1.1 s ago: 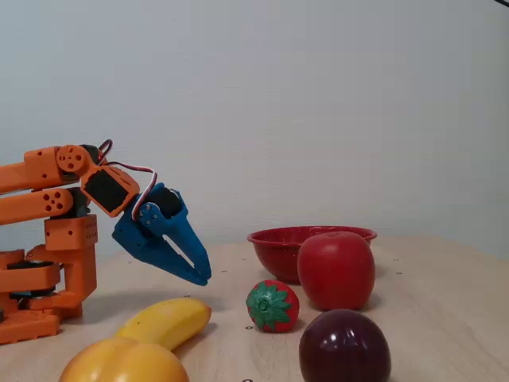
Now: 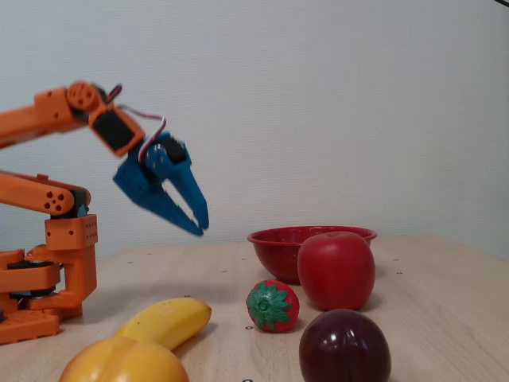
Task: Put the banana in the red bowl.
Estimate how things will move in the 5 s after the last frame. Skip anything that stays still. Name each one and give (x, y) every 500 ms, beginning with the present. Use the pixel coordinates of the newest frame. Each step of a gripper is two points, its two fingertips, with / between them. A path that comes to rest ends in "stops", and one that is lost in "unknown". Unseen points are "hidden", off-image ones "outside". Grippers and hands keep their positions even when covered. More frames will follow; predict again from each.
yellow banana: (157, 329) (157, 329) (157, 329) (157, 329) (149, 330) (142, 331) (143, 323) (137, 281) (221, 164) (295, 146) (319, 197)
blue gripper: (201, 235)/(207, 228) (181, 220)/(190, 213) (94, 273)/(107, 270) (72, 289)/(158, 280) (74, 328)/(165, 326) (81, 358)/(172, 360) (102, 346)/(171, 346) (101, 302)/(161, 300) (193, 195)/(244, 181) (269, 178)/(303, 157) (289, 221)/(319, 198)

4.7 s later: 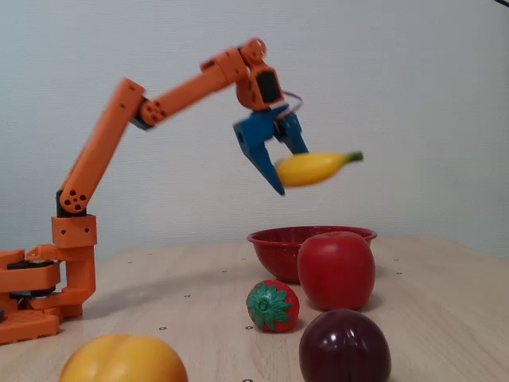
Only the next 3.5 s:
yellow banana: (312, 168) (324, 216) (297, 228) (301, 231) stops
blue gripper: (283, 195)/(312, 170) (293, 238)/(324, 216) (291, 244)/(334, 223) (305, 209)/(312, 205) (256, 150)/(262, 143) (228, 205)/(233, 197) (205, 287)/(209, 280) (205, 287)/(209, 280)

